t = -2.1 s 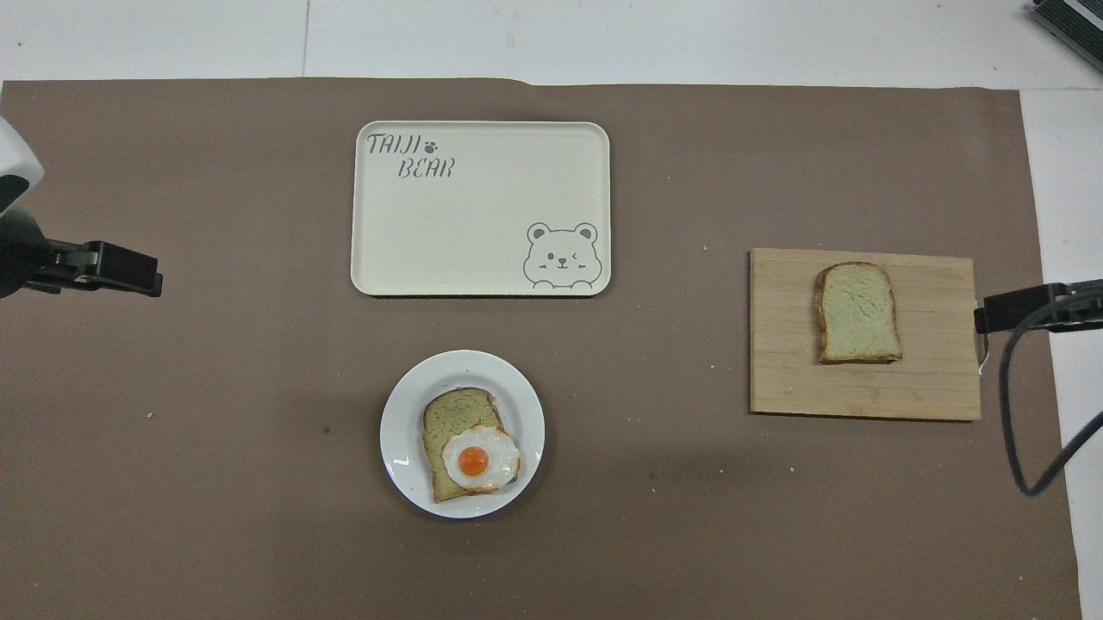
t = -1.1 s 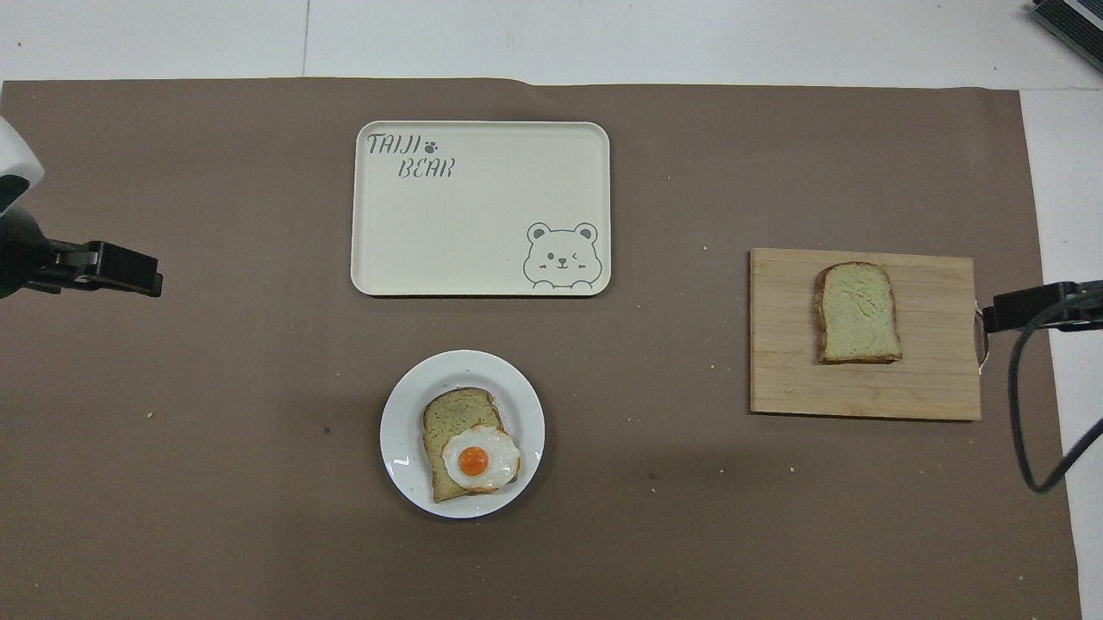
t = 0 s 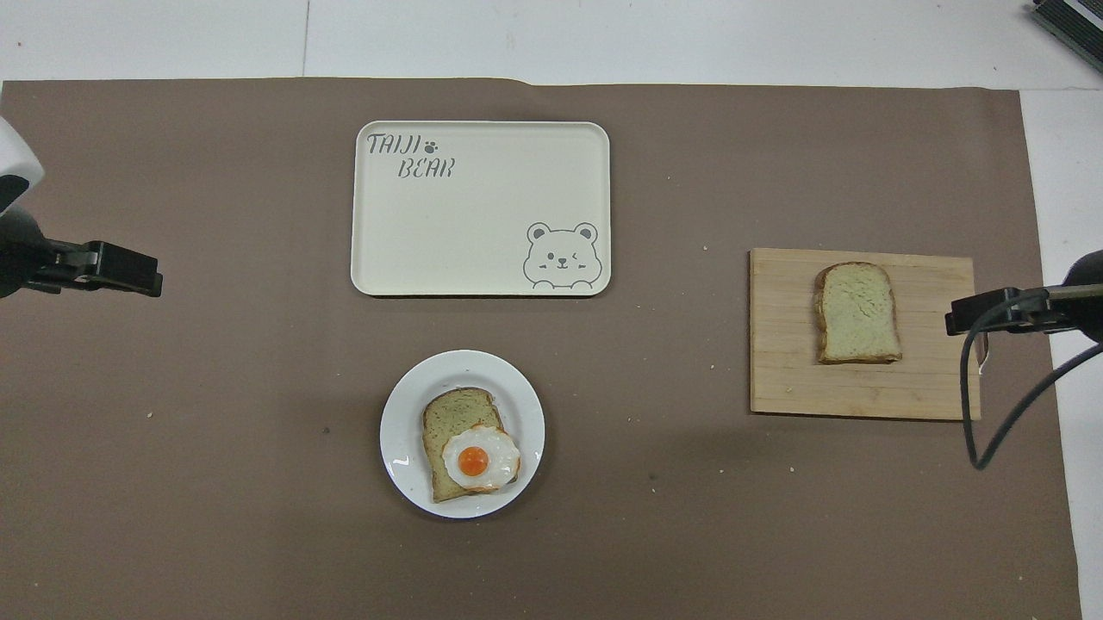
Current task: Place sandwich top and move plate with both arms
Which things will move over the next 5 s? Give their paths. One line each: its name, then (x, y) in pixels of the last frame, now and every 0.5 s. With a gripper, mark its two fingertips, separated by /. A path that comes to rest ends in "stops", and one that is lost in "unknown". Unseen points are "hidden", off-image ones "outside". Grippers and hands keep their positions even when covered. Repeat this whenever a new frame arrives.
plain bread slice: (858, 313) (858, 313) (858, 313) (858, 313) (858, 313) (858, 313) (858, 313) (857, 313) (856, 311) (855, 307) (801, 307)
robot's right gripper: (1045, 322)/(953, 324) (975, 297)/(897, 296) (945, 259)/(879, 261) (921, 266)/(866, 270) (913, 284)/(862, 291) (904, 293)/(856, 298) (883, 294)/(865, 296) (879, 294)/(872, 295) (877, 291)/(871, 291) (881, 283)/(875, 284) (835, 283)/(828, 283)

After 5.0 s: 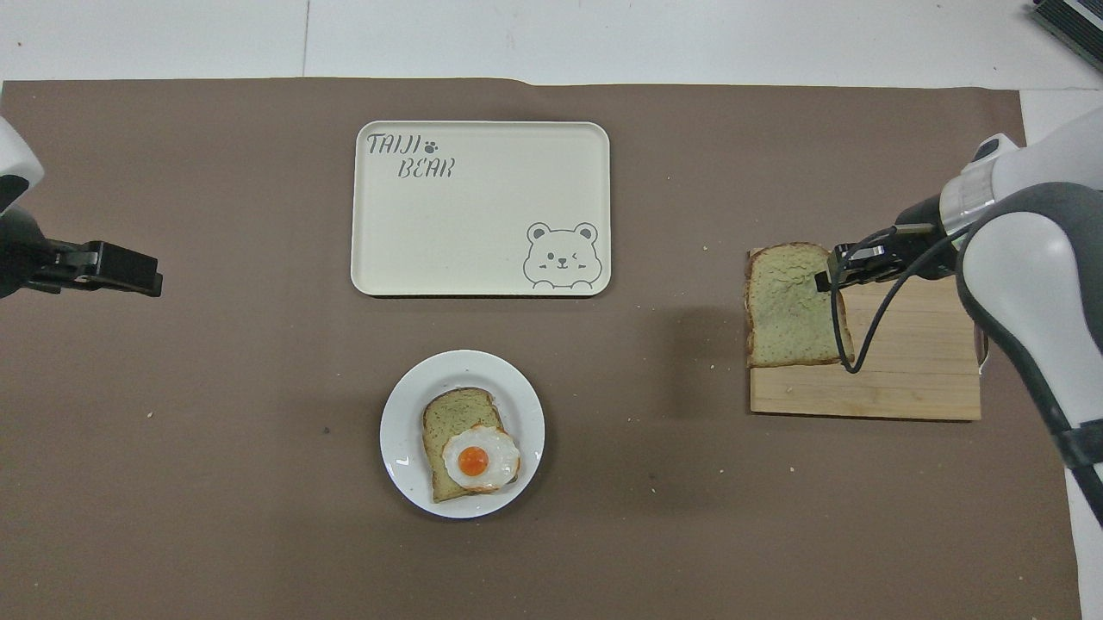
plain bread slice: (796, 307) (695, 337) (595, 373) (505, 398) (455, 436) (455, 448) (461, 442) stops
robot's left gripper: (150, 287)/(56, 285) (150, 287)/(56, 285) (150, 287)/(56, 285) (150, 287)/(56, 285) (150, 287)/(56, 285) (150, 287)/(56, 285) (137, 287)/(42, 287) (228, 323)/(155, 328) (302, 355)/(248, 361) (350, 402)/(309, 400) (408, 431)/(372, 428)
robot's right gripper: (828, 283)/(821, 284) (721, 316)/(713, 315) (632, 347)/(623, 346) (535, 376)/(526, 376) (484, 413)/(476, 414) (484, 428)/(476, 429) (497, 417)/(489, 417) (522, 404)/(483, 409) (625, 333)/(555, 337) (715, 302)/(637, 304) (814, 278)/(725, 270)

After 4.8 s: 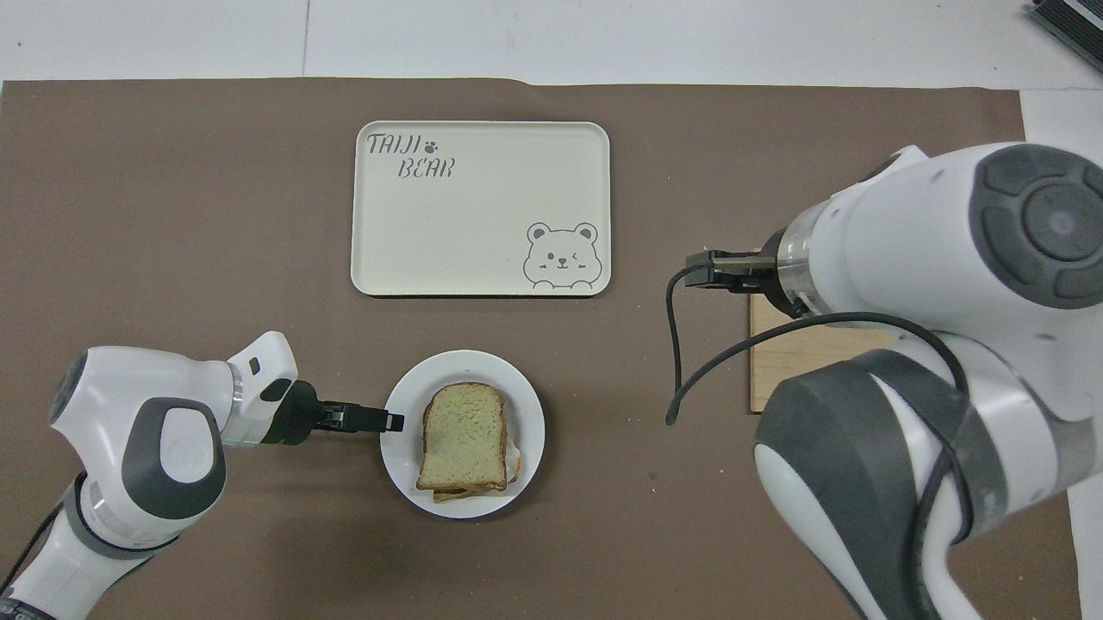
plain bread slice: (464, 437) (464, 437) (466, 437) (457, 435) (445, 411) (424, 356) (421, 287) (438, 241) (466, 220) (477, 205) (477, 207)
round white plate: (462, 434) (462, 434) (465, 434) (458, 428) (447, 402) (429, 347) (422, 281) (438, 237) (465, 216) (477, 207) (477, 207)
bread slice with egg topping: (467, 444) (467, 444) (470, 444) (462, 440) (450, 415) (432, 361) (427, 294) (443, 248) (471, 226) (484, 217) (483, 217)
fried egg: (481, 458) (481, 458) (484, 458) (476, 455) (465, 432) (449, 378) (444, 311) (459, 263) (484, 241) (496, 229) (496, 231)
robot's left gripper: (400, 422)/(360, 419) (409, 435)/(384, 433) (429, 440)/(411, 439) (418, 436)/(415, 436) (401, 413)/(398, 413) (379, 363)/(377, 364) (364, 288)/(361, 290) (379, 245)/(376, 247) (422, 231)/(419, 233) (426, 212)/(407, 222) (372, 195)/(326, 216)
robot's right gripper: (794, 282)/(707, 276) (861, 274)/(767, 261) (994, 282)/(892, 259) outside/(1005, 278) outside/(1006, 314) (1095, 327)/(991, 320) (1085, 326)/(981, 320) (1069, 332)/(967, 329) (1076, 331)/(974, 328) stops

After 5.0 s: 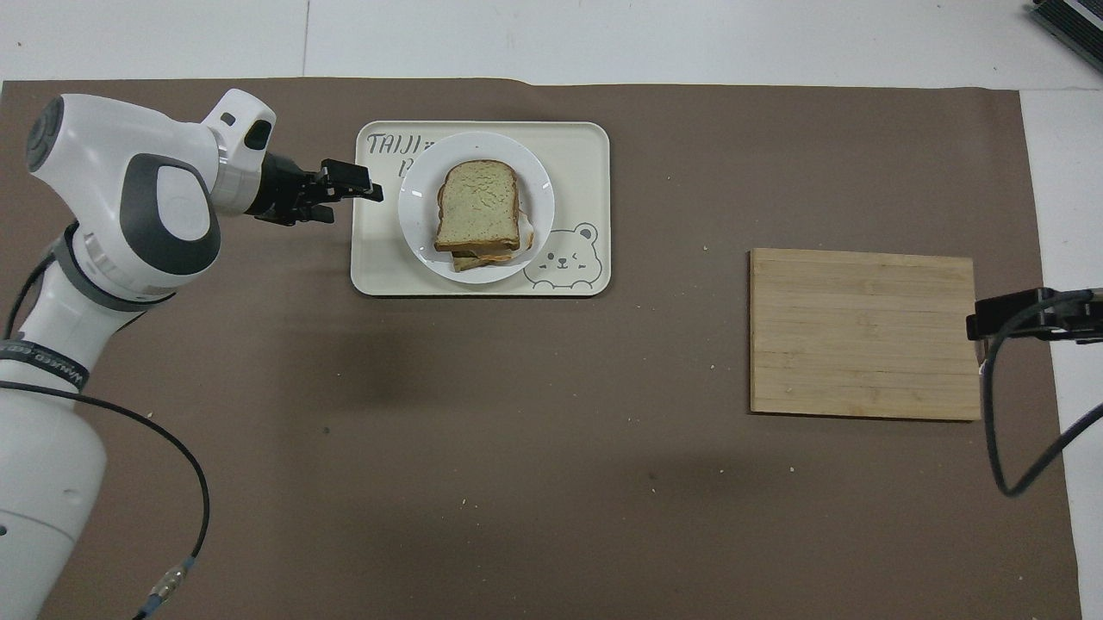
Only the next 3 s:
robot's left gripper: (375, 194)/(331, 216) (298, 226)/(232, 237) (155, 242)/(74, 247) (108, 276)/(18, 278) (105, 275)/(13, 280) (113, 276)/(18, 278) (102, 277)/(6, 280)

